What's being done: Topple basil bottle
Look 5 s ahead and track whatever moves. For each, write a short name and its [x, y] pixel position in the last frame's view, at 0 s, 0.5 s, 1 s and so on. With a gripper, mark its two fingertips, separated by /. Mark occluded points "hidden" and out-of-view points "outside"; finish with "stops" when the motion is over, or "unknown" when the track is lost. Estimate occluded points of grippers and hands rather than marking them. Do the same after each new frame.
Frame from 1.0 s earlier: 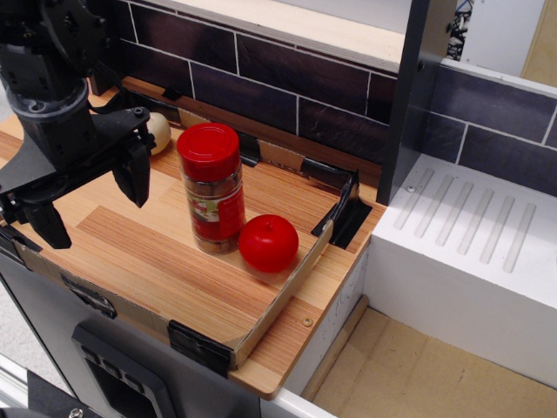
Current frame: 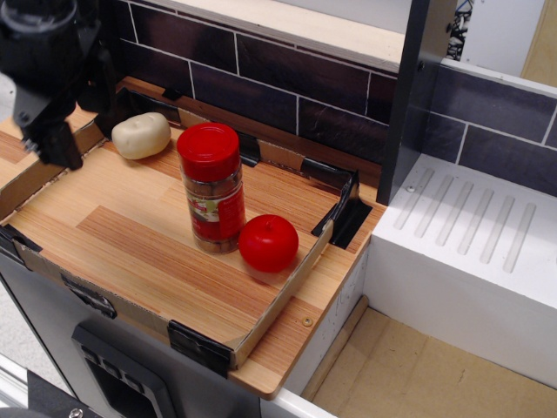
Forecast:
basil bottle with red cap: [212, 188] [212, 188] [212, 188] [215, 188] [216, 189] [209, 189] [202, 189] [195, 189] [155, 185] [147, 208] [139, 230]
black robot gripper: [74, 167]/[103, 111] [123, 153]/[152, 105] [155, 151]/[188, 104] [172, 157]/[205, 111] [180, 166]/[215, 121] [174, 169]/[209, 123] [168, 172]/[202, 125] [161, 175]/[196, 127] [112, 181]/[141, 129] [93, 216]/[118, 158] [74, 251]/[96, 186]

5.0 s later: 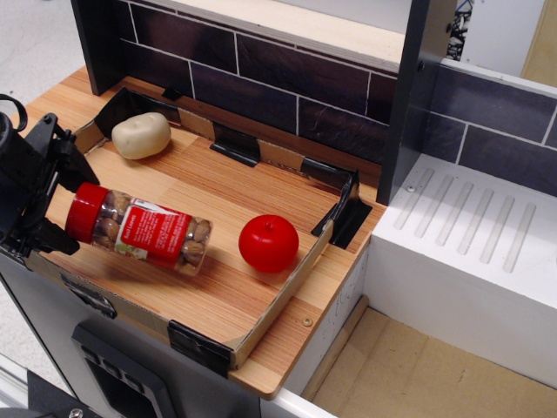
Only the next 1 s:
basil bottle with red cap: [139, 230] [127, 218] [122, 210]
black robot gripper: [74, 251]/[96, 186] [61, 242]/[79, 182] [54, 236]/[71, 180]

